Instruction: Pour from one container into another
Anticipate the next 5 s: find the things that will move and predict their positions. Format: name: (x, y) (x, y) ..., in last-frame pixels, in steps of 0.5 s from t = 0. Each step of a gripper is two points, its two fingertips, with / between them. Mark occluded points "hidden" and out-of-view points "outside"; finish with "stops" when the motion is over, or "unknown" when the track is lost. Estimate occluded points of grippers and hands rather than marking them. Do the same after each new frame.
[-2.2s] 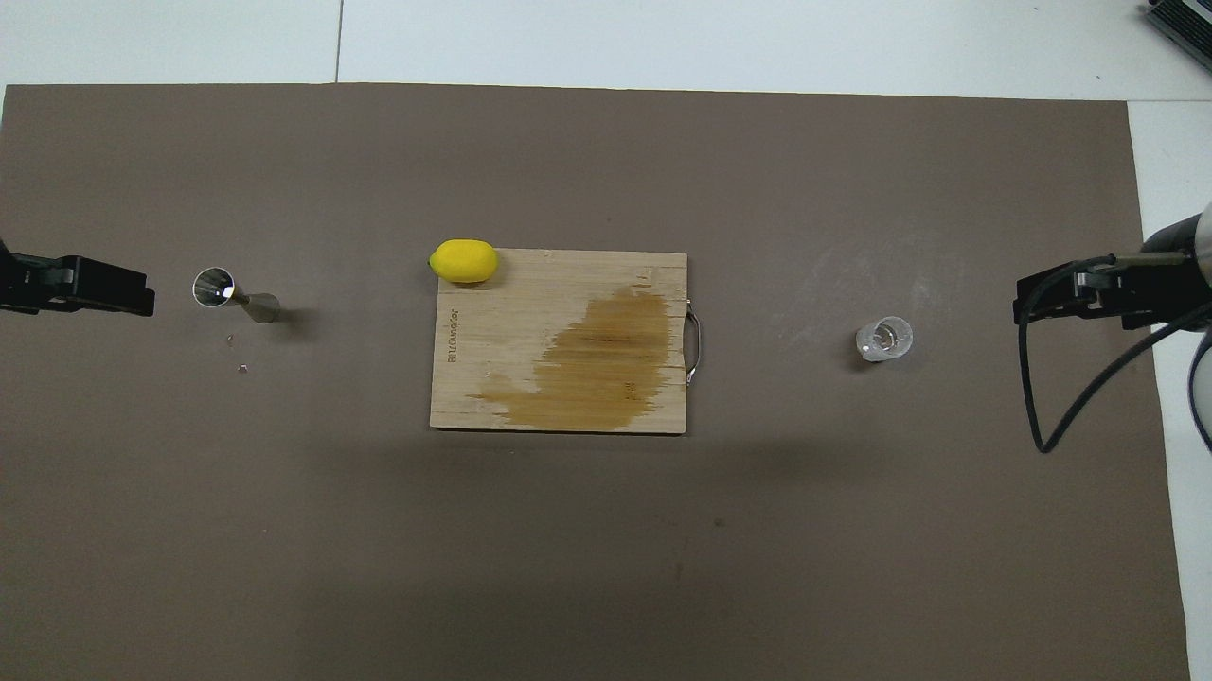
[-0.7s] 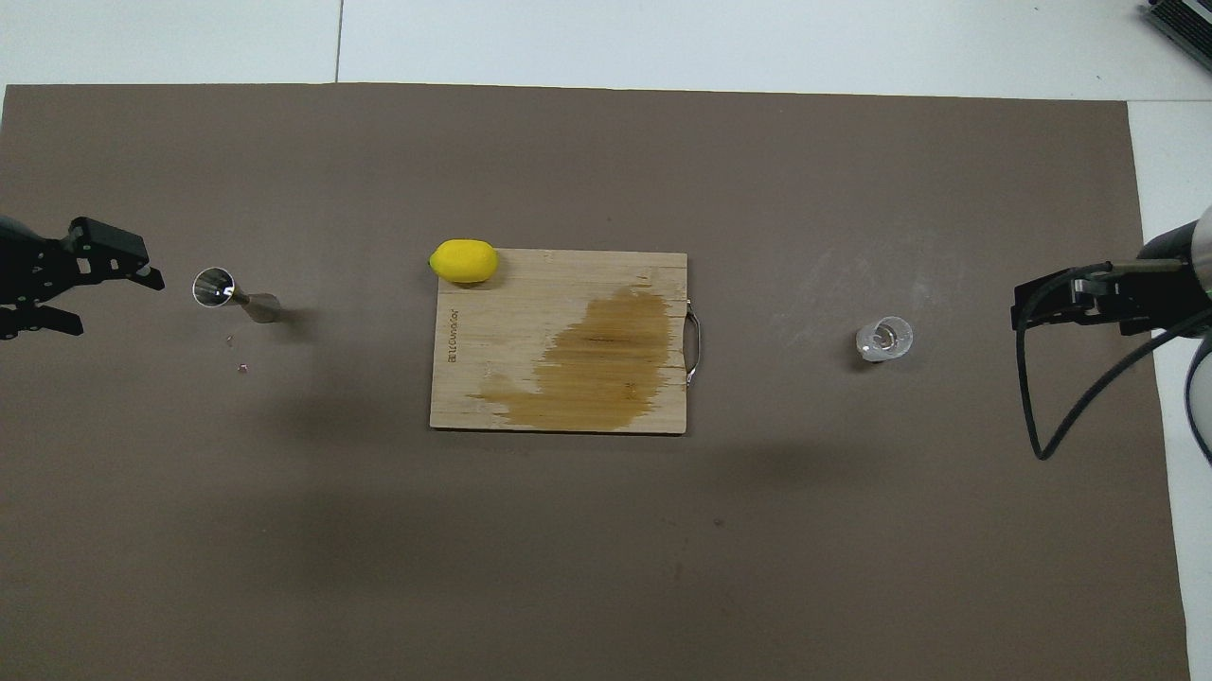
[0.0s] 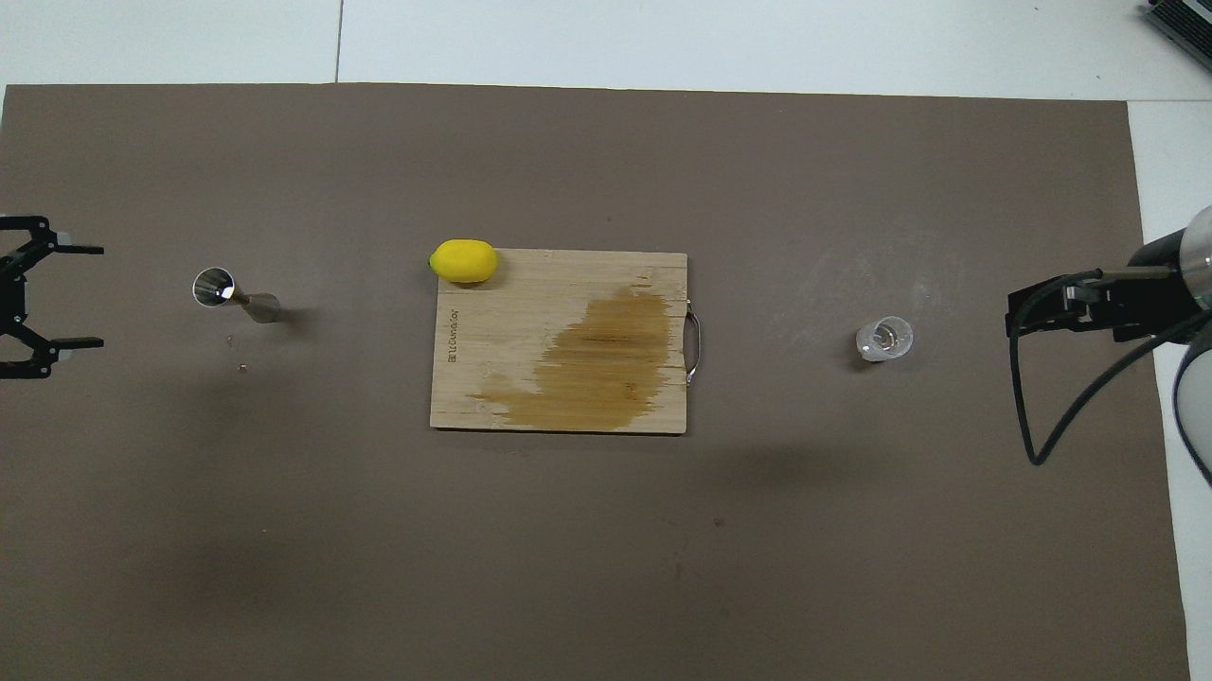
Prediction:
robot's left gripper: (94, 252)/(96, 336) (107, 258)/(131, 341) (94, 262)/(133, 333) (115, 258)/(156, 318) (141, 271)/(185, 328) (170, 273)/(216, 327) (181, 267)/(228, 317) (186, 260)/(233, 308) (193, 258)/(238, 303) stops

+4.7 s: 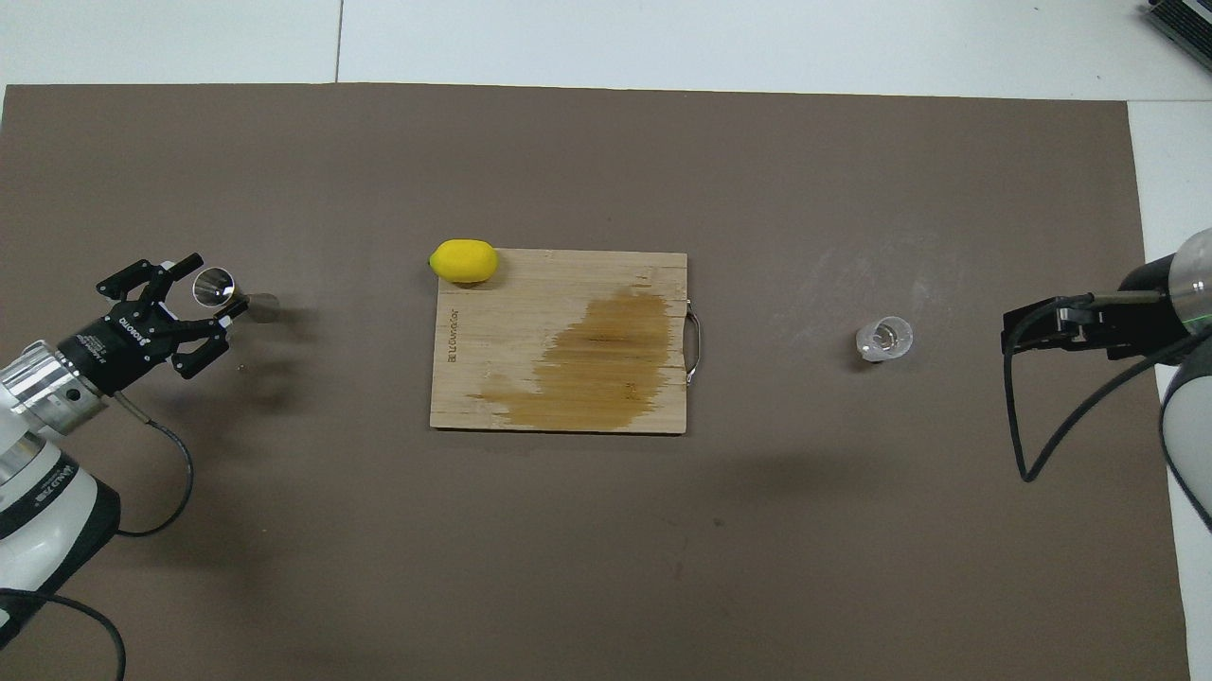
metal jigger: (235, 295) (235, 295) (235, 294) (237, 293) (252, 285) (273, 252) (365, 248) (466, 274) (521, 289) (559, 299) (595, 308)
robot's left gripper: (198, 257)/(240, 297) (203, 258)/(237, 290) (206, 259)/(236, 287) (209, 259)/(237, 286) (229, 247)/(258, 274) (243, 208)/(274, 236) (347, 199)/(373, 235) (461, 232)/(482, 272) (528, 248)/(552, 286) (558, 265)/(581, 301) (597, 274)/(618, 310)
robot's right gripper: (1107, 347)/(1008, 342) (1107, 347)/(1008, 342) (1109, 347)/(1009, 342) (1120, 341)/(1020, 333) (1123, 349)/(1029, 321) (1124, 366)/(1058, 302) (1117, 367)/(1082, 291) (1081, 344)/(1058, 270) (1022, 343)/(1004, 279) (981, 352)/(968, 292) (951, 358)/(937, 296)

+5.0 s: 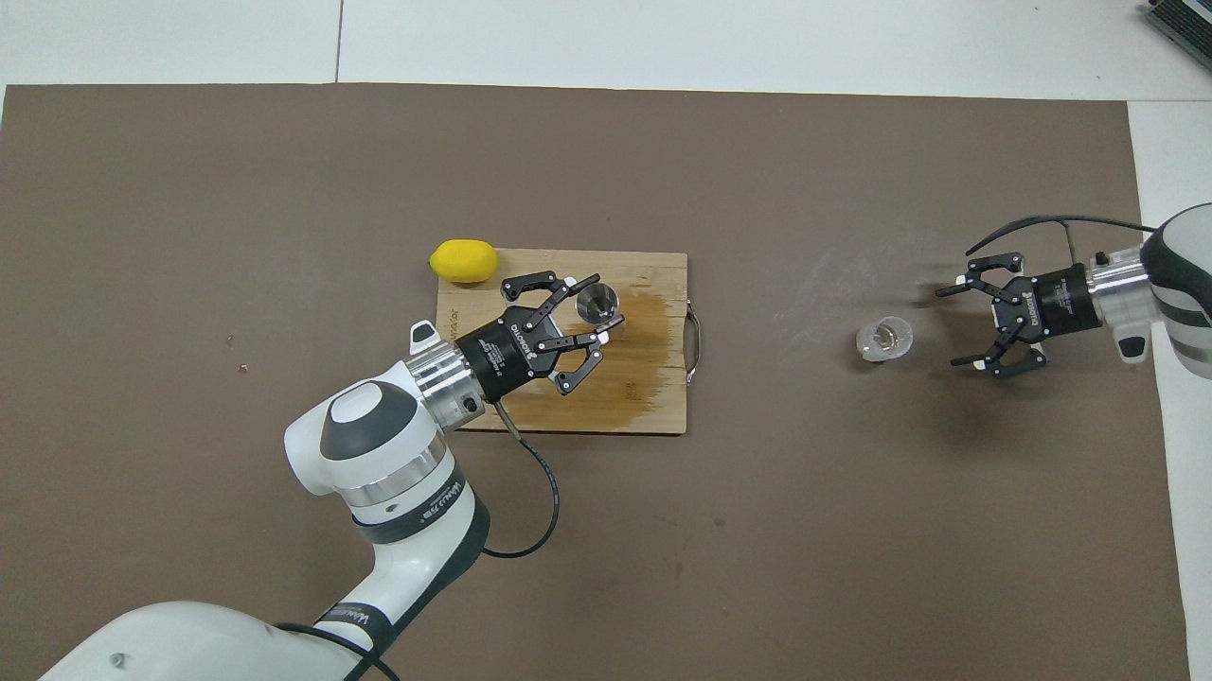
metal jigger: (597, 308) (614, 310) (616, 314) stops
small clear glass: (884, 340) (884, 340) (884, 340) (884, 340) (884, 340) (884, 340) (880, 332) (862, 306) (790, 289) (726, 276) (685, 282)
robot's left gripper: (598, 274)/(620, 310) (616, 275)/(637, 310) (618, 279)/(638, 315) (621, 285)/(641, 321) (624, 283)/(643, 318) (617, 273)/(648, 330) (608, 257)/(647, 321) (604, 240)/(650, 309) (578, 214)/(622, 286) (522, 171)/(556, 253) (468, 186)/(474, 273)
robot's right gripper: (950, 358)/(936, 297) (921, 363)/(907, 301) (902, 369)/(888, 308) (887, 371)/(872, 309) (878, 368)/(865, 306) (876, 369)/(863, 311) (868, 357)/(861, 323) (847, 326)/(841, 289) (782, 314)/(776, 278) (726, 301)/(723, 262) (687, 306)/(681, 267)

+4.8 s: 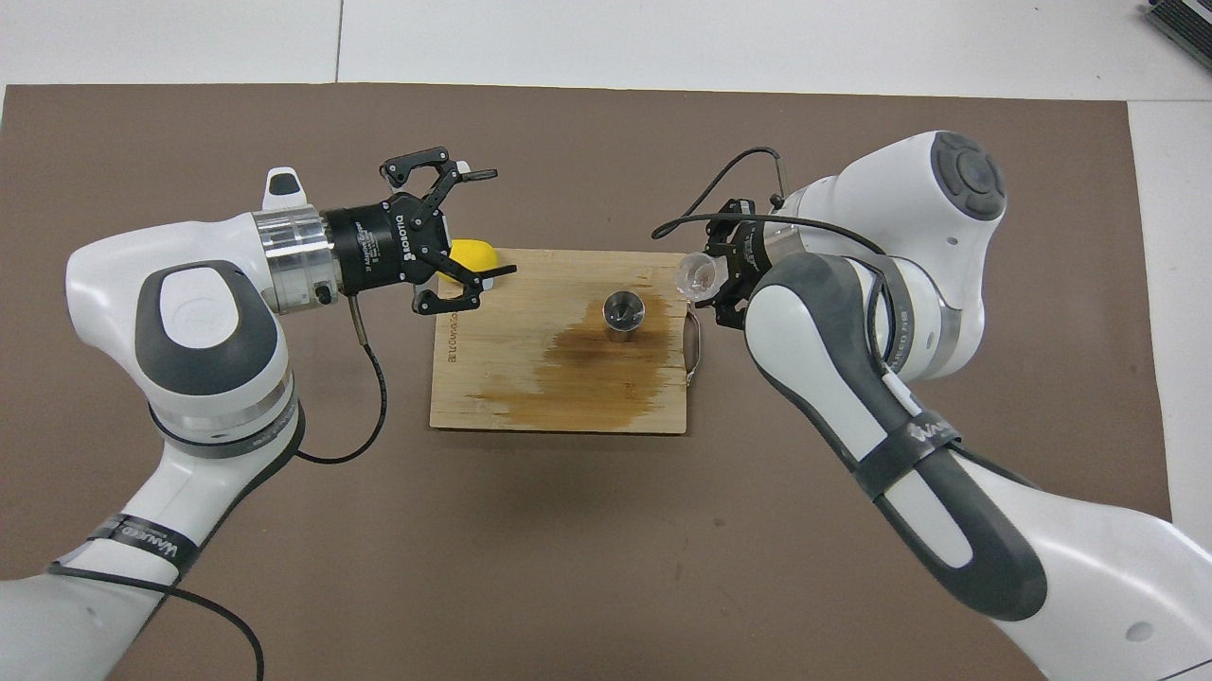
small clear glass: (697, 278) (666, 288) (655, 298) (647, 305) (644, 306) (644, 304) (643, 304) (642, 303) (641, 302) (640, 300) (646, 292)
robot's left gripper: (491, 171)/(510, 258) (429, 211)/(408, 289) (353, 212)/(297, 264) (217, 247)/(139, 256) (151, 288)/(51, 283) (142, 303)/(41, 298) (138, 313)/(35, 308) (140, 317)/(37, 312) (138, 315)/(35, 309) (143, 323)/(38, 316) (143, 324)/(38, 317)
robot's right gripper: (701, 302)/(697, 263) (675, 310)/(666, 271) (676, 314)/(663, 276) (674, 315)/(658, 279) (674, 313)/(655, 278) (677, 310)/(656, 276) (676, 309)/(654, 275) (675, 308)/(653, 275) (672, 303)/(651, 269) stops

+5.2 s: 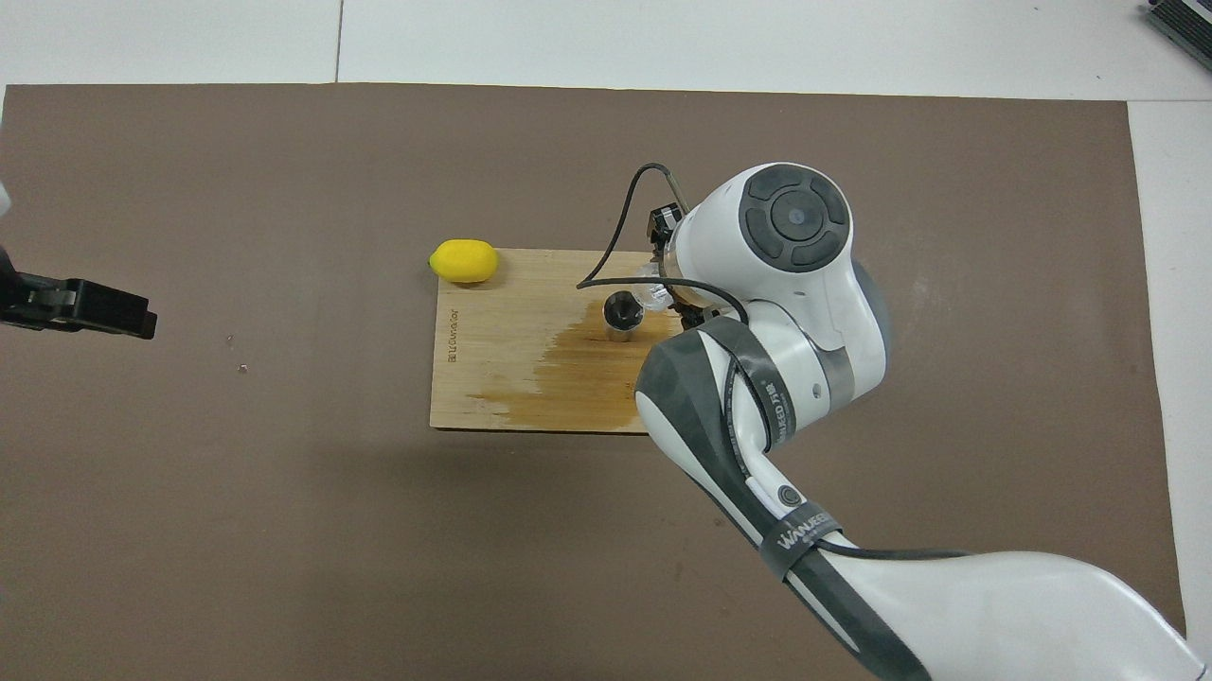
small clear glass: (651, 286) (683, 265) (742, 264) (820, 294) (863, 320) (878, 339) (886, 348) stops
robot's right gripper: (674, 299)/(659, 262) (681, 291)/(673, 251) (738, 284)/(737, 246) (805, 317)/(802, 282) (852, 338)/(849, 303) (860, 357)/(857, 323) (874, 370)/(869, 308) (940, 374)/(922, 309) (995, 352)/(951, 299) (939, 338)/(868, 314) (1037, 295)/(947, 268)

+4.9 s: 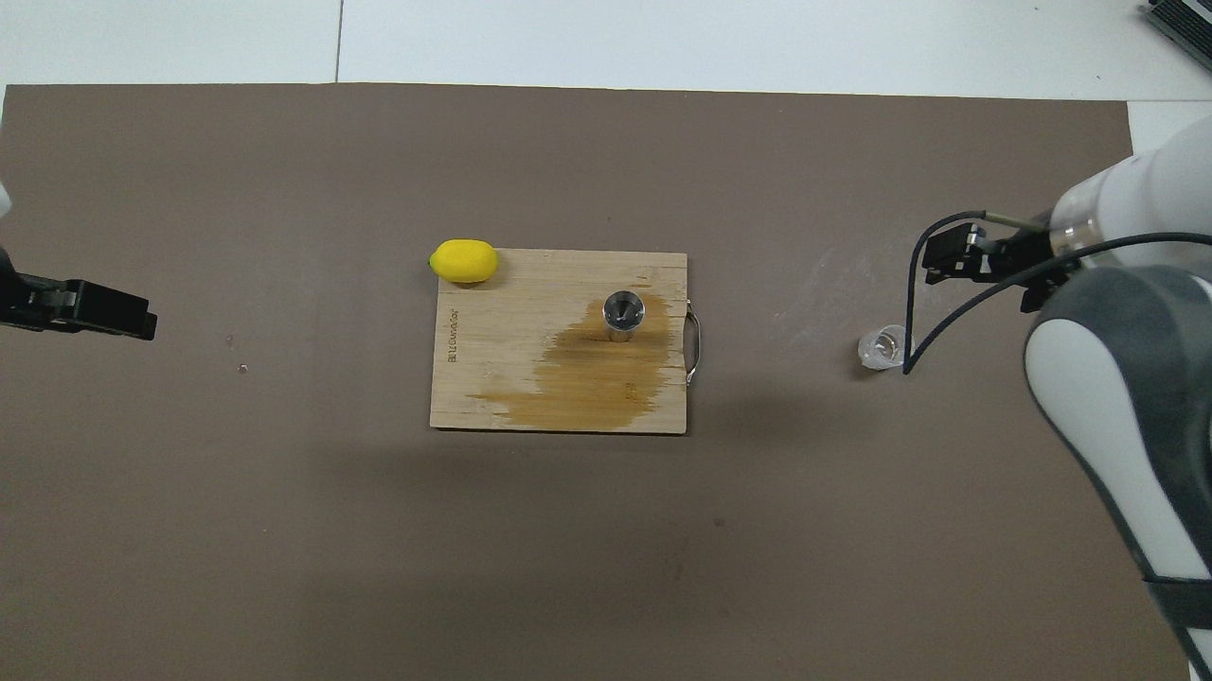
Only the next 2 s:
robot's right gripper: (1022, 299)/(934, 273) (1140, 279)/(1038, 248) (1180, 323)/(1074, 295) (1137, 335)/(1030, 325) (1141, 325)/(1034, 316)

